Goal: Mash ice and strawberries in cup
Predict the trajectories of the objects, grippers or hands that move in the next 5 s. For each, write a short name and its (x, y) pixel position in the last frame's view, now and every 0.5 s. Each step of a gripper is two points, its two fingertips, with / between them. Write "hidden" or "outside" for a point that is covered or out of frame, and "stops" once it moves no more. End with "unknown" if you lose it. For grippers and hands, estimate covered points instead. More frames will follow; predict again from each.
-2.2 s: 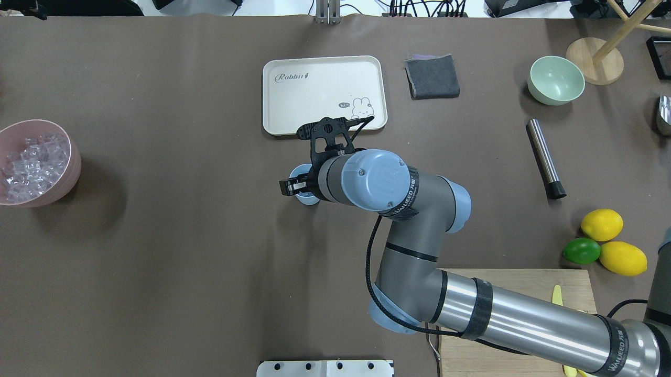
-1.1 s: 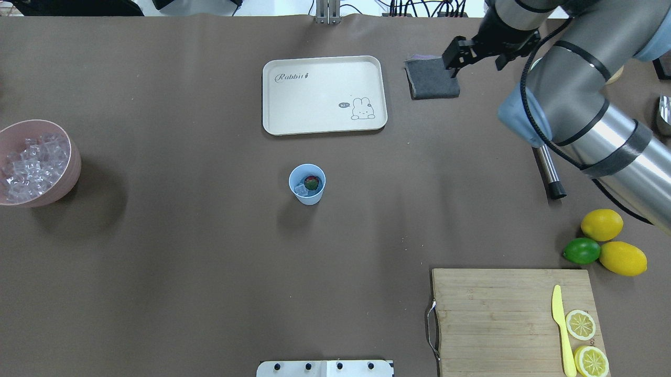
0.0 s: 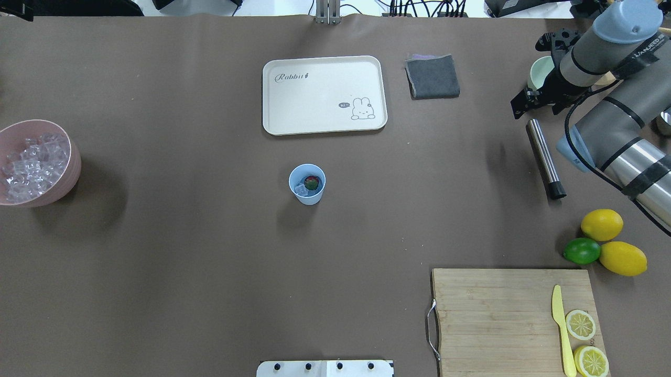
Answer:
steel muddler with black tip: (546, 159) (546, 159) (546, 159) (546, 159) (546, 159) (535, 144) (512, 116) (489, 89) (420, 100) (383, 109) (312, 130)
robot's left gripper: outside/(36, 20) outside/(36, 19) outside/(36, 18) outside/(36, 16) outside/(34, 13) outside/(28, 12) outside/(22, 11) outside outside outside outside
robot's right gripper: (515, 118)/(551, 114) (514, 125)/(550, 121) (515, 131)/(550, 126) (517, 134)/(552, 130) (522, 137)/(550, 133) (529, 132)/(539, 131) (521, 92)/(532, 91) (469, 60)/(480, 59) (395, 67)/(407, 64) (330, 81)/(343, 76) (289, 100)/(303, 94)

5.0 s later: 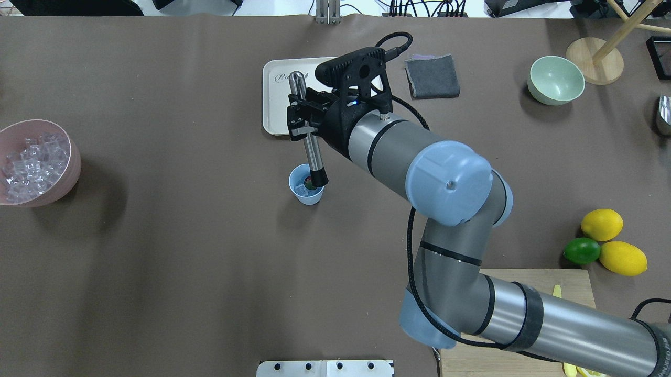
steel muddler with black tip: (308, 131) (311, 132) (316, 119) (316, 116) (310, 130) (304, 144) (305, 151) (304, 161) (297, 152) (294, 142) (300, 148)
robot's right gripper: (288, 101)/(302, 96) (291, 116)/(305, 110) (303, 83)/(317, 77) (299, 89)/(314, 83) (292, 101)/(306, 96) (289, 118)/(302, 112) (292, 126)/(305, 120) (291, 138)/(304, 133) (282, 133)/(295, 128) (277, 113)/(292, 108) (288, 124)/(301, 119)

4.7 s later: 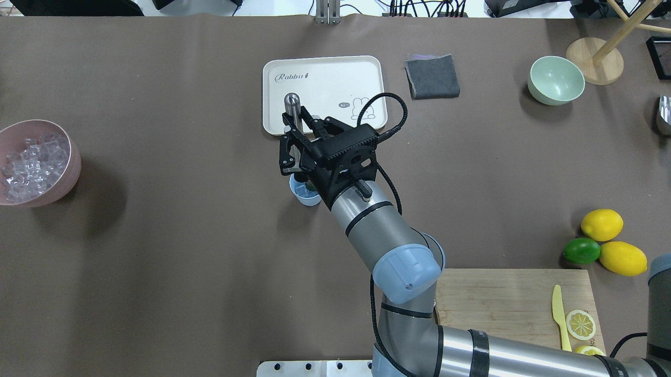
steel muddler with black tip: (297, 141) (302, 154) (298, 153) (297, 147) (315, 124) (333, 100) (433, 96) (482, 114) (515, 124) (539, 136) (547, 139)
robot's right gripper: (282, 116)/(296, 111) (289, 134)/(302, 128) (288, 146)/(301, 140) (275, 117)/(289, 112) (279, 78)/(295, 72) (342, 66)/(355, 63) (433, 60)/(446, 59) (471, 85)/(483, 85) (506, 91)/(518, 93) (522, 115)/(534, 115) (528, 117)/(540, 116)

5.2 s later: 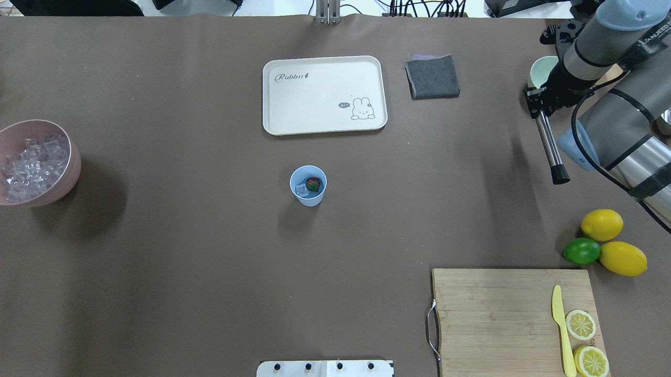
steel muddler with black tip: (549, 139) (549, 143) (541, 152) (534, 160) (535, 165) stops
robot's right gripper: (532, 117)/(544, 116) (535, 120)/(547, 119) (519, 131)/(530, 130) (518, 137)/(529, 136) (518, 142)/(529, 141) (518, 143)/(531, 141) (506, 137)/(542, 131) (521, 100)/(562, 96) (601, 93)/(651, 86) outside outside

